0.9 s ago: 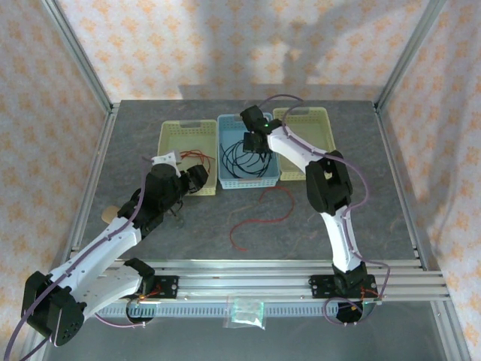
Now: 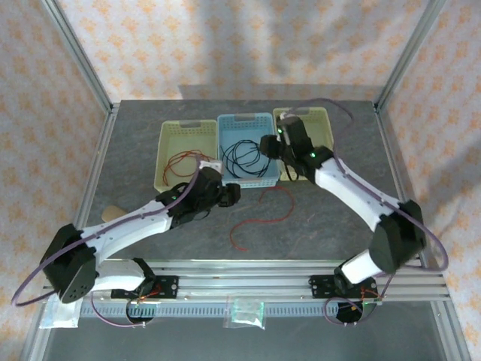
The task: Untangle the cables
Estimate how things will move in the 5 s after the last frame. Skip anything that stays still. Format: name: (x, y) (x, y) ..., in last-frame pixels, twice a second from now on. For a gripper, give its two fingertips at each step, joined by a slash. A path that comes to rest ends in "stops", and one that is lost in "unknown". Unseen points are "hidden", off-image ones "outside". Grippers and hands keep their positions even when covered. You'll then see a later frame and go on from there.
red cable: (264, 216) (264, 216) (264, 216) (264, 216) (264, 216) (265, 219) (266, 219) (267, 209) (255, 181) (225, 162) (195, 156)
robot's left gripper: (221, 188)/(237, 188) (245, 197)/(261, 203) (272, 208)/(285, 217) (277, 210)/(289, 220) (278, 213)/(286, 220) (282, 216)/(284, 218) (282, 217)/(282, 217) (291, 195)/(291, 195) (272, 162)/(272, 162) (233, 139)/(233, 139) (199, 133)/(199, 133)
robot's right gripper: (265, 142)/(275, 143) (297, 164)/(315, 172) (319, 172)/(331, 188) (321, 172)/(334, 189) (323, 173)/(335, 189) (323, 172)/(336, 188) (323, 168)/(337, 183) (318, 164)/(333, 178) (308, 145)/(324, 155) (262, 138)/(283, 140) (238, 127)/(260, 128)

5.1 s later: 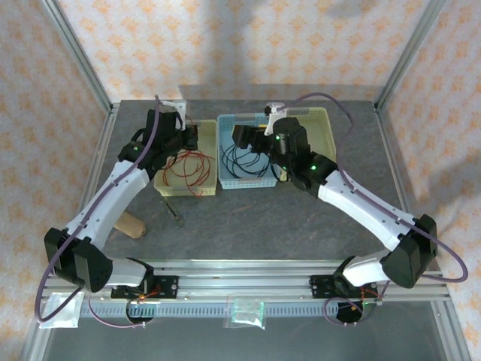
robot's left gripper: (194, 130)/(194, 130) (187, 126)/(187, 126) (191, 119)/(191, 118) (194, 130)/(194, 130) (190, 143)/(201, 140) (186, 136)/(210, 131) (149, 135)/(176, 127) (122, 152)/(148, 141) (121, 169)/(146, 157) (125, 182)/(151, 173) (131, 168)/(158, 160)
robot's right gripper: (237, 127)/(259, 127) (221, 139)/(243, 133) (224, 142)/(246, 137) (227, 142)/(249, 137) (233, 143)/(255, 139) (244, 139)/(270, 138) (294, 126)/(321, 134) (348, 141)/(370, 159) (345, 157)/(368, 171) (332, 165)/(356, 175) (329, 163)/(354, 170)

